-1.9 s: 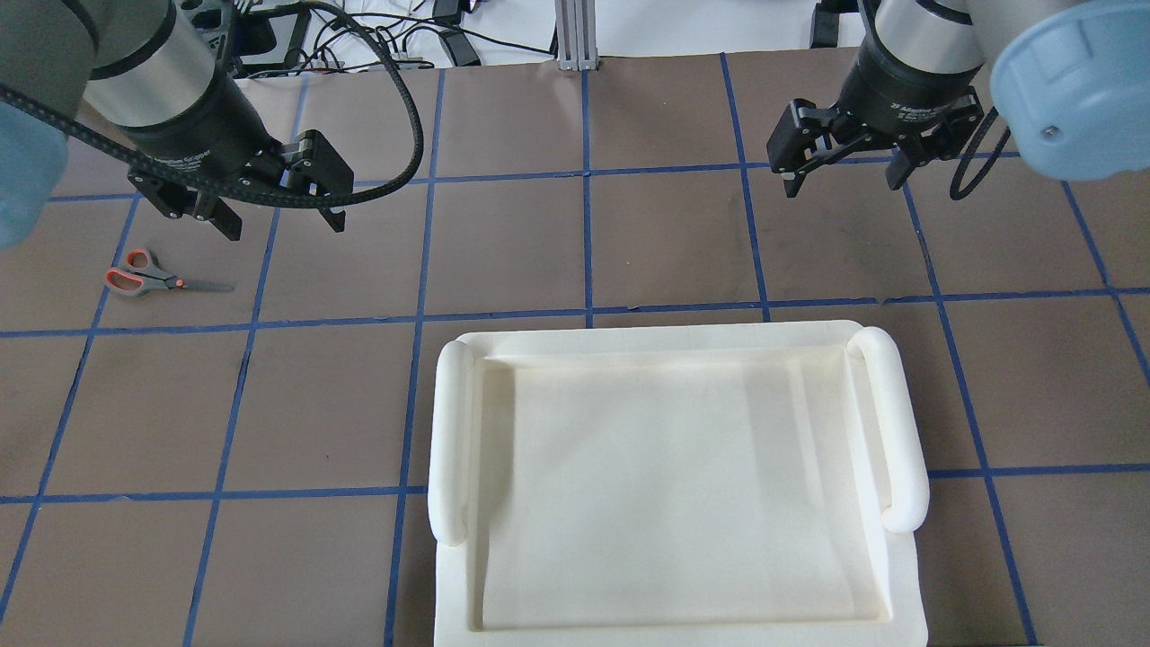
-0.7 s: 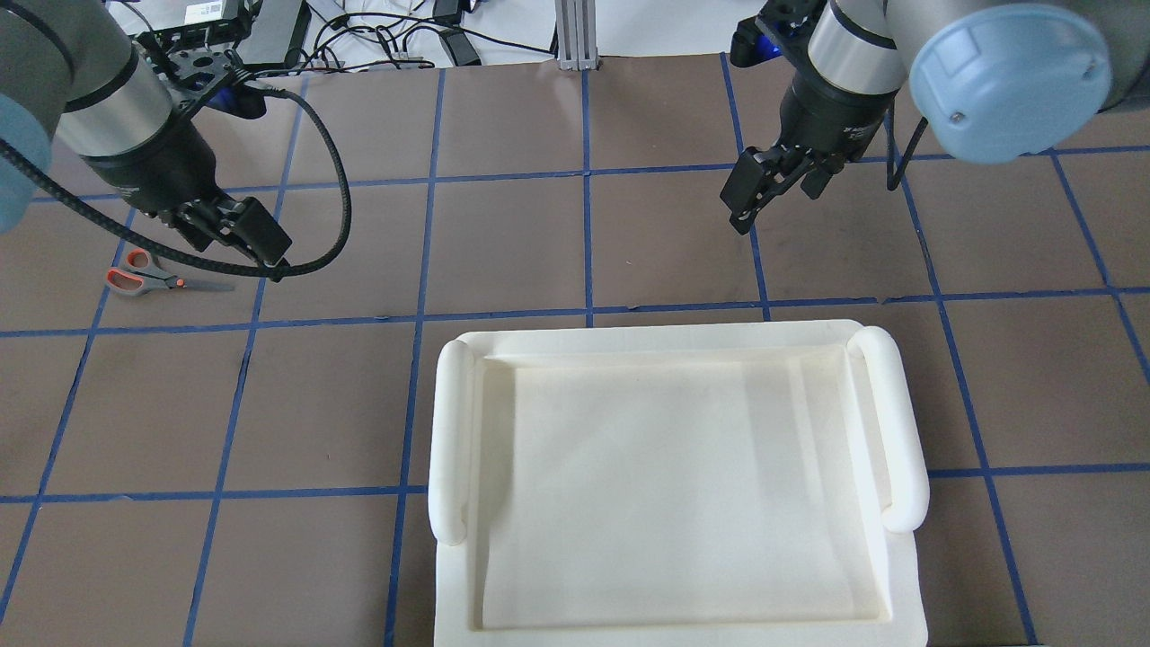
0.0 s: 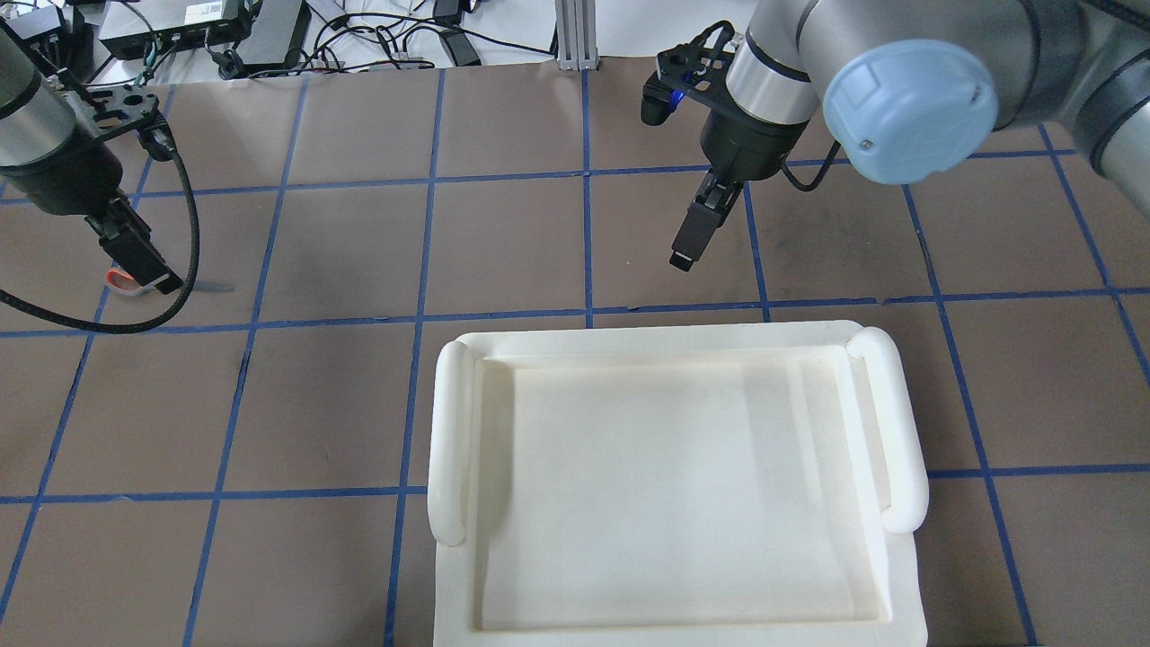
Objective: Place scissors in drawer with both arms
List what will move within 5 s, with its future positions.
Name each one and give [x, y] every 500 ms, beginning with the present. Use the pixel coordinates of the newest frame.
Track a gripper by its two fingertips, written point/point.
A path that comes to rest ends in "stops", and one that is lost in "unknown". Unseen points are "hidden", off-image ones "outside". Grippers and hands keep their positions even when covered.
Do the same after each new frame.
orange-handled scissors: [158, 277] [158, 277] [158, 277] [158, 277] [158, 277] [158, 277] [157, 277] [153, 277] [149, 275] [146, 259] [147, 254]
robot's left gripper: [136, 238]/[161, 288] [123, 236]/[124, 292] [128, 242]/[110, 297] [145, 253]/[120, 306] [162, 260]/[138, 306] [172, 263]/[149, 309] [175, 267]/[154, 310] [171, 279]/[161, 299] [165, 269]/[157, 286] [160, 249]/[152, 268] [165, 247]/[156, 266]
robot's right gripper: [668, 274]/[692, 220] [633, 284]/[640, 233] [647, 301]/[636, 253] [653, 321]/[640, 276] [646, 334]/[635, 291] [653, 348]/[643, 305] [655, 347]/[645, 304] [647, 354]/[639, 313] [645, 359]/[637, 320] [647, 365]/[640, 331] [654, 357]/[649, 335]

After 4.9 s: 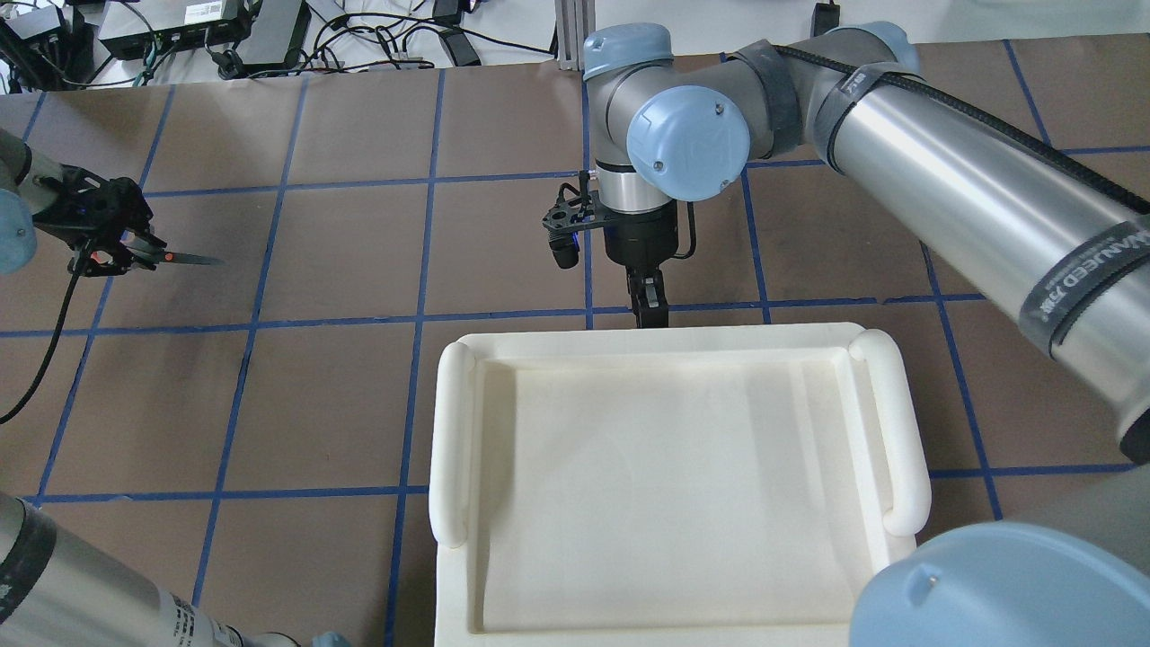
orange-handled scissors: [146, 255] [152, 246] [162, 238] [174, 231] [178, 230] [180, 231] [182, 232] [183, 232] [183, 232] [183, 230] [201, 224]
wooden drawer with white handle: hidden hidden [647, 440] hidden [639, 403] [637, 383] [636, 365] [634, 352] [632, 340] stops
white plastic tray: [677, 491] [676, 490] [671, 476] [665, 457] [672, 477] [673, 481] [675, 486] stops
robot's left gripper: [164, 248]/[155, 267] [171, 238]/[161, 257] [182, 230]/[172, 250] [194, 224]/[184, 243] [197, 223]/[187, 243] [199, 224]/[189, 244] [200, 224]/[189, 244] [200, 225]/[190, 245] [201, 224]/[191, 244] [201, 224]/[191, 244] [208, 212]/[197, 233]
robot's right gripper: [654, 358]/[648, 334] [651, 346]/[647, 329] [644, 332]/[640, 314] [636, 312]/[632, 293] [637, 299]/[634, 281] [632, 277]/[628, 258] [628, 257]/[624, 238] [626, 247]/[623, 227] [622, 237]/[618, 218] [619, 230]/[615, 210] [617, 227]/[613, 207]

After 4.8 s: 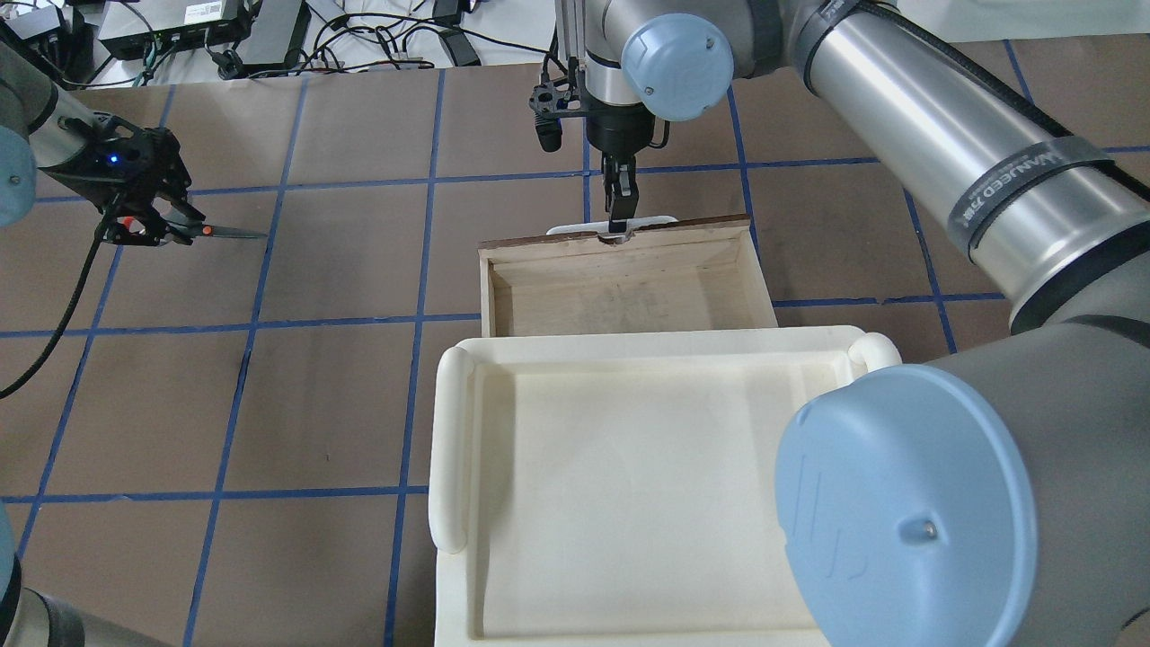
orange-handled scissors: [183, 228] [225, 219] [267, 211] [333, 220] [450, 238] [566, 267] [603, 297] [601, 311] [600, 318] stops
robot's left gripper: [203, 219]/[192, 239] [221, 204]/[211, 225] [272, 204]/[263, 225] [336, 215]/[328, 236] [456, 232]/[455, 256] [581, 262]/[585, 286] [607, 289]/[613, 312] [602, 308]/[607, 331] [597, 300]/[605, 335] [557, 208]/[572, 254] [402, 141]/[440, 190]
robot's right gripper: [618, 229]/[615, 210] [616, 226]/[613, 204] [626, 206]/[623, 162] [697, 147]/[720, 92] [793, 161]/[852, 118] [839, 172]/[922, 153] [820, 171]/[913, 172] [789, 152]/[881, 153] stops

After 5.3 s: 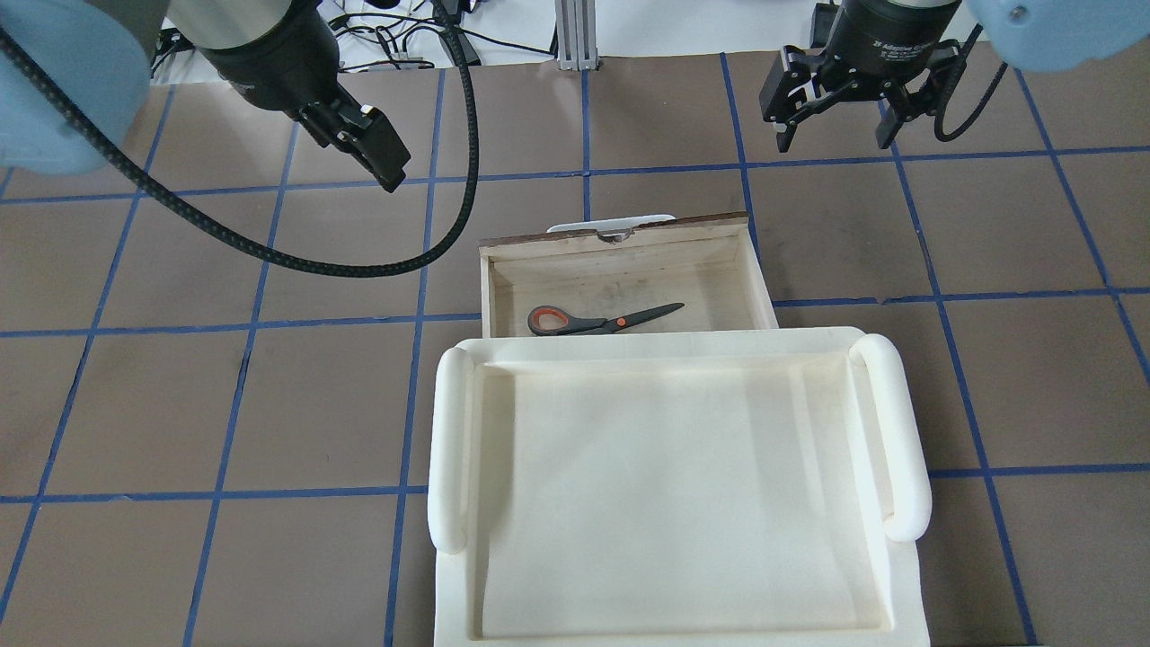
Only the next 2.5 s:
robot's left gripper: [337, 142]/[398, 183] [280, 181]/[360, 196] [247, 196]/[339, 198] [239, 223]/[336, 218] [246, 235]/[341, 229] [251, 232]/[346, 220]

